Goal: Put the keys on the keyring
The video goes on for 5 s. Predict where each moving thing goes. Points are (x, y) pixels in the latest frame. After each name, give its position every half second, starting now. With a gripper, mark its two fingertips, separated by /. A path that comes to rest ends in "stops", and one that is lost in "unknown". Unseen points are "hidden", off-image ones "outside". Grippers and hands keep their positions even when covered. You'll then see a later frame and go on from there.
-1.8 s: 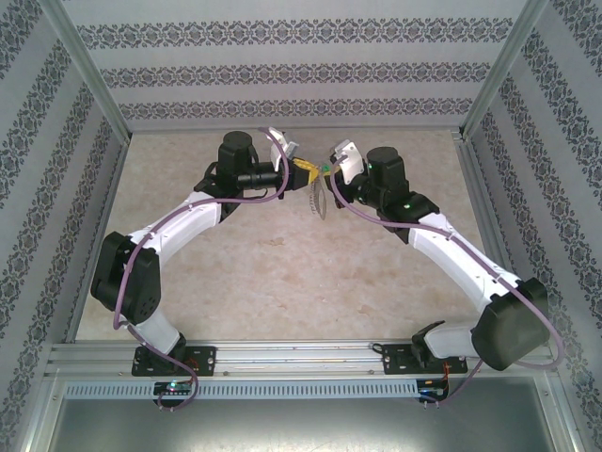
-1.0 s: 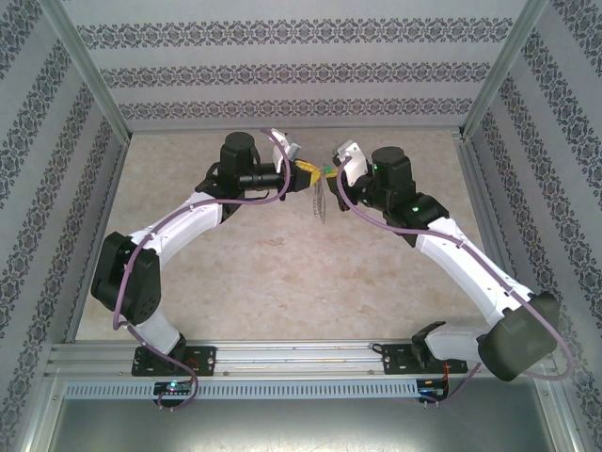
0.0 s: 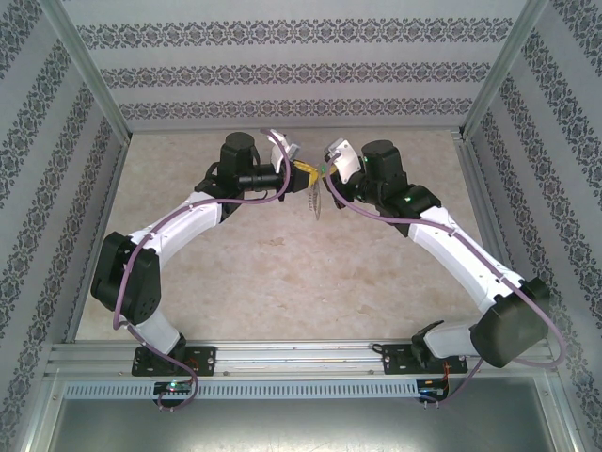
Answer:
metal keyring plate: (315, 198) (314, 197) (314, 196) (316, 199) (317, 202) (316, 200) (314, 196) (315, 197) (317, 196) (320, 190) (314, 184)
key with green tag: (323, 170) (323, 171) (323, 172) (326, 173) (325, 174) (324, 174) (325, 173) (325, 173) (325, 170) (325, 164) (323, 158)
robot's left gripper: (317, 175)/(317, 175) (317, 171)/(317, 171) (316, 175)/(316, 176) (316, 176)/(316, 176) (316, 176)/(316, 176) (316, 176)/(316, 176) (316, 175)/(316, 175) (317, 174)/(317, 174) (317, 175)/(317, 175) (312, 173)/(318, 183) (270, 162)/(292, 178)
robot's right gripper: (324, 177)/(325, 176) (328, 185)/(329, 184) (325, 180)/(325, 179) (327, 179)/(327, 179) (329, 180)/(329, 179) (323, 185)/(324, 184) (329, 179)/(330, 179) (325, 182)/(326, 182) (328, 179)/(329, 178) (330, 176)/(331, 175) (323, 161)/(324, 161)

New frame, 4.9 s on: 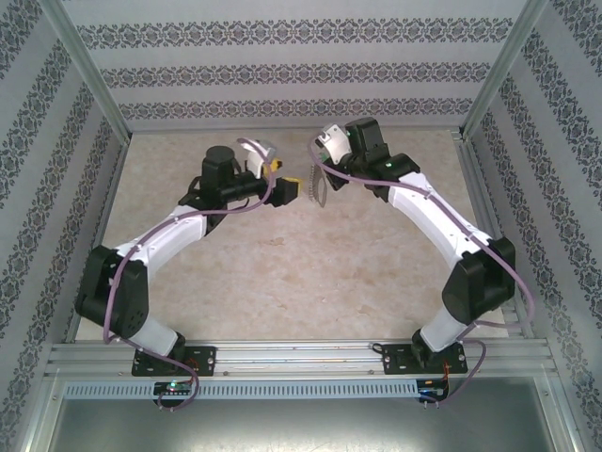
metal keyring plate: (318, 186) (300, 180) (290, 187) (295, 202) stops
key with green tag: (323, 158) hidden hidden hidden (320, 228) stops
robot's left gripper: (283, 165)/(301, 182) (247, 159)/(271, 169) (246, 160)/(270, 168) (247, 160)/(270, 168) (248, 161)/(271, 169) (233, 164)/(260, 170) (193, 191)/(228, 196) (183, 215)/(216, 218) (183, 215)/(215, 218) (180, 205)/(212, 207) (181, 208)/(213, 210)
robot's right gripper: (326, 164)/(327, 164) (296, 143)/(296, 142) (317, 187)/(318, 186) (325, 211)/(325, 211) (320, 232)/(332, 228) (343, 203)/(373, 197) (392, 185)/(425, 191) (406, 194)/(440, 199) (393, 216)/(425, 218) (390, 203)/(422, 203) (389, 203)/(421, 204)

